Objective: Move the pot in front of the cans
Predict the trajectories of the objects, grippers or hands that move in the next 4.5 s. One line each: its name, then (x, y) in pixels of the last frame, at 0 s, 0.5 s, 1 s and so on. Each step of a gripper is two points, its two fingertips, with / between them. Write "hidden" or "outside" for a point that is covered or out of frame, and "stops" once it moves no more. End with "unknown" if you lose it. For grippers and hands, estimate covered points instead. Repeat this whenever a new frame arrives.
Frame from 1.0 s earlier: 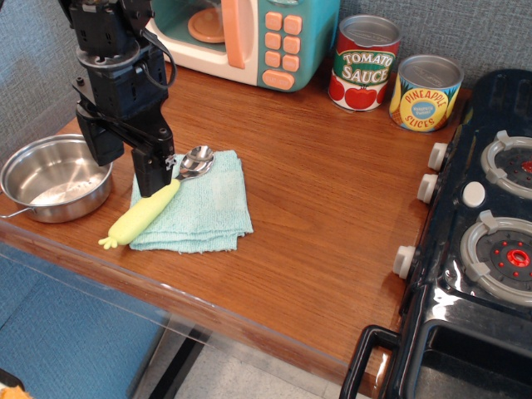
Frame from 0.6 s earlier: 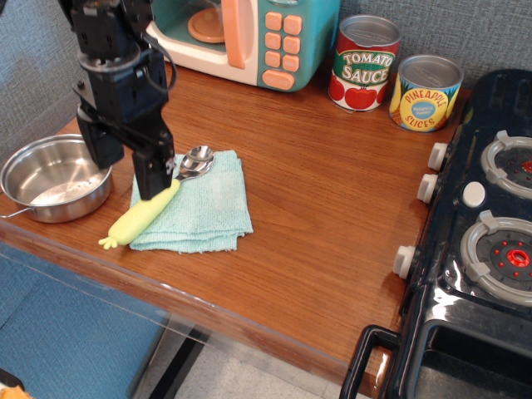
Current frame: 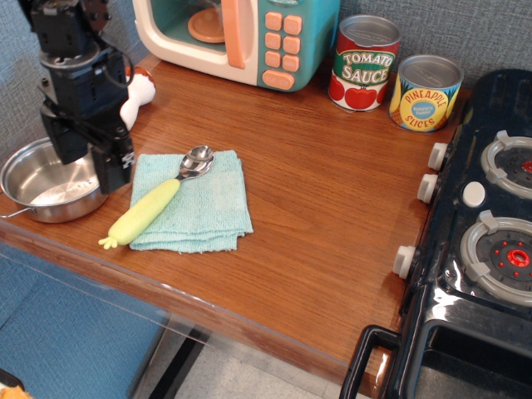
small steel pot: (58, 178) (58, 178) (55, 177) (60, 161) (121, 104) (270, 115) (320, 144) (324, 154) (320, 161) (322, 162)
black robot gripper: (72, 160)/(113, 190) (61, 176)/(100, 206) (60, 199)/(93, 220) (78, 181)/(94, 194) (151, 119)/(165, 129) (293, 138)/(304, 146) (339, 170)/(350, 178) (342, 177)/(353, 186) (333, 172)/(354, 187) (301, 140)/(349, 169)

